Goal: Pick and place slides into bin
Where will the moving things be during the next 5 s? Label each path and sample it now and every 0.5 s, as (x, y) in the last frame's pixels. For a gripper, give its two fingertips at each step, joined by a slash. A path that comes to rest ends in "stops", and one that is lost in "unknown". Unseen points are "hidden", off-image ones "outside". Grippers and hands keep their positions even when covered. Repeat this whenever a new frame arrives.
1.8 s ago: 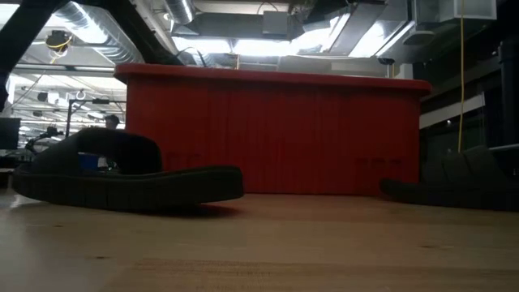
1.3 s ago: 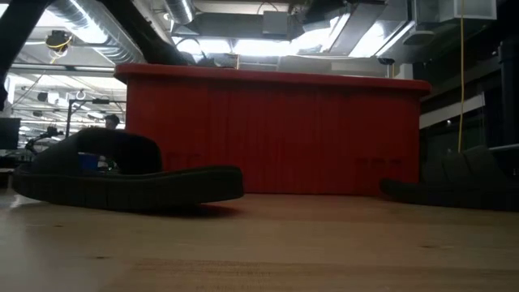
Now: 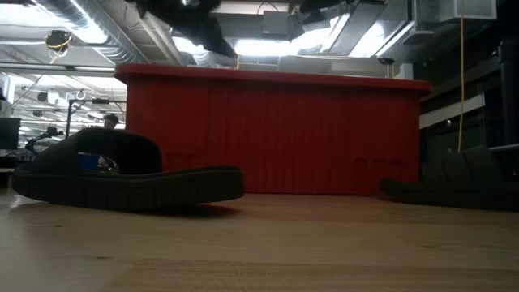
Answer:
left gripper: (235, 58)/(233, 56) (230, 32)/(226, 35) (238, 10)/(235, 15) (241, 7)/(237, 11) outside outside outside outside outside outside outside
right gripper: (299, 9)/(302, 13) (298, 8)/(302, 12) (299, 6)/(302, 10) (302, 5)/(306, 9) outside outside (487, 57)/(516, 57) (484, 80)/(514, 83) (476, 109)/(508, 120) (472, 135)/(500, 152) (467, 144)/(484, 165)

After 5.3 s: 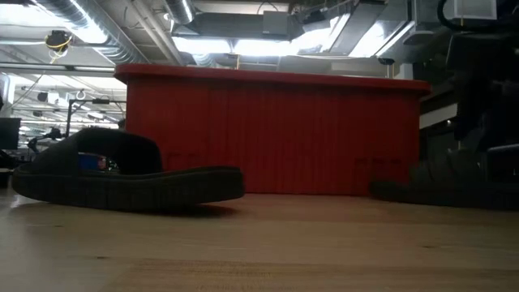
black slide sandal: (458, 183) (457, 183) (455, 183) (452, 182) (452, 160) (409, 59) (359, 12) (325, 0) (310, 17) (299, 45) (290, 68)
right gripper: (457, 139)/(469, 164) (452, 138)/(464, 164) (444, 150)/(459, 164) (444, 157)/(453, 165) (432, 126)/(440, 133) (389, 23)/(397, 28) outside outside outside outside (289, 65)/(295, 68)

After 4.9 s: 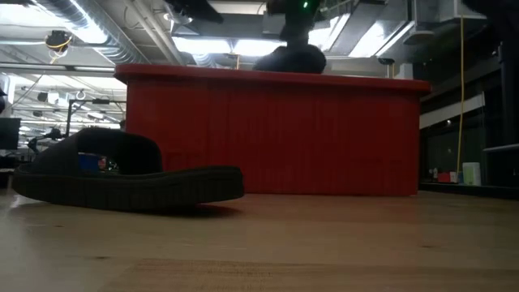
left gripper: (223, 19)/(220, 23) (221, 23)/(218, 26) (219, 27)/(216, 30) (219, 27)/(216, 30) (217, 29)/(213, 32) (214, 34)/(211, 37) (214, 35)/(211, 38) (216, 31)/(212, 34) (217, 27)/(214, 30) outside outside
right gripper: (290, 60)/(296, 63) (285, 83)/(291, 85) (281, 105)/(286, 107) (276, 134)/(281, 135) (274, 141)/(280, 143) (269, 140)/(285, 143) (267, 134)/(289, 137) (271, 121)/(292, 124) (274, 107)/(295, 110) outside outside

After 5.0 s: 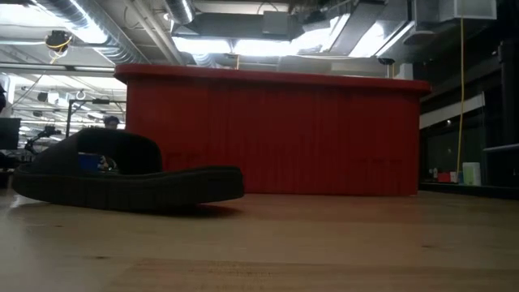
left gripper: outside outside outside outside (66, 41)/(57, 43) (60, 86)/(19, 88) (66, 120)/(54, 140) (72, 137)/(54, 155) (74, 146)/(53, 164) (77, 133)/(62, 156) (75, 145)/(62, 158)

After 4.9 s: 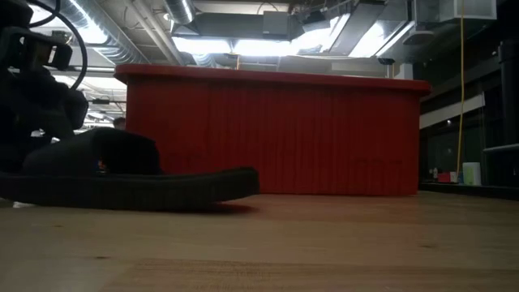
black slide sandal: (123, 175) (123, 175) (146, 129) (168, 84) (191, 41) (211, 10) (246, 3) (257, 2) (257, 1) (255, 2) (250, 1)
left gripper: (75, 144)/(62, 158) (75, 148)/(65, 157) (97, 104)/(90, 113) (120, 60)/(116, 69) (143, 20)/(141, 29) (166, 0)/(165, 5) outside outside outside outside outside

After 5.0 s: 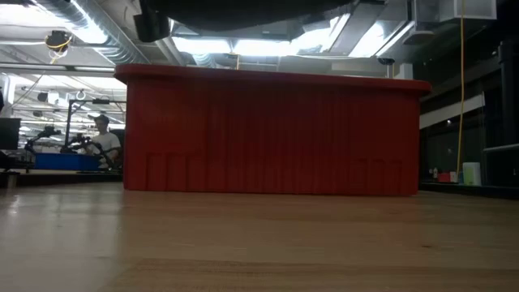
black slide sandal: (250, 1) (241, 0) (248, 0) (294, 32) (314, 63) hidden hidden hidden hidden hidden hidden
left gripper: outside outside outside outside outside outside outside (189, 11)/(185, 15) (195, 20)/(191, 24) (199, 24)/(196, 29) (201, 24)/(198, 28)
right gripper: outside outside outside (298, 29)/(305, 32) (310, 53)/(317, 55) (314, 82)/(321, 84) (316, 111)/(322, 112) (317, 129)/(323, 131) (316, 138)/(322, 140) (311, 142)/(325, 144) (302, 137)/(323, 141)

